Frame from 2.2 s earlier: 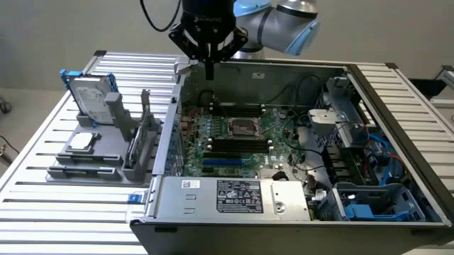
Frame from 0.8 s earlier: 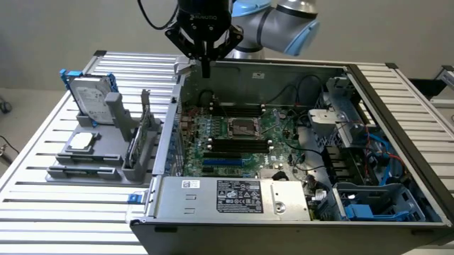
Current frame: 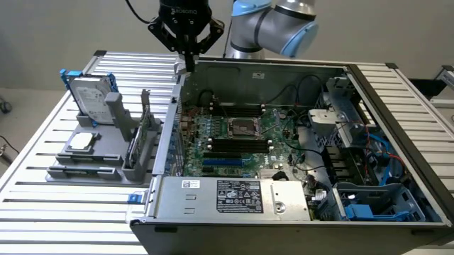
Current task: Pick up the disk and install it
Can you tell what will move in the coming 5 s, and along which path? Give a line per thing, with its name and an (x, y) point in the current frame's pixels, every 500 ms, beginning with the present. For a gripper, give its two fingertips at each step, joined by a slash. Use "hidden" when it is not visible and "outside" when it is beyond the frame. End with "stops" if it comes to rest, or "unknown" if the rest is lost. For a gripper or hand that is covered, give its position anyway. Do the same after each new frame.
gripper: (191, 71)/(191, 71) (180, 69)/(180, 69) (169, 69)/(168, 69) (157, 68)/(157, 68) (146, 68)/(145, 68) (134, 67)/(134, 67) (124, 65)/(123, 65) (113, 64)/(113, 64) (103, 63)/(103, 63) (94, 62)/(94, 62) (84, 61)/(84, 61)

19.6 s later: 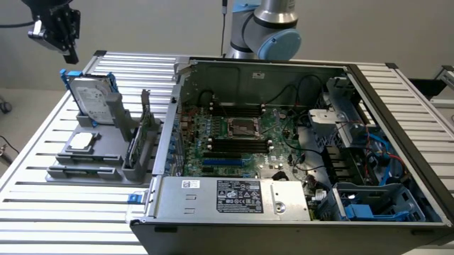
gripper: (74, 64)/(74, 64) (74, 64)/(74, 64) (74, 63)/(73, 65) (75, 61)/(69, 68) (77, 62)/(67, 73) (78, 65)/(69, 76) (79, 68)/(71, 80) (80, 71)/(72, 83) (81, 74)/(73, 85) (82, 77)/(75, 88) (82, 79)/(75, 90)

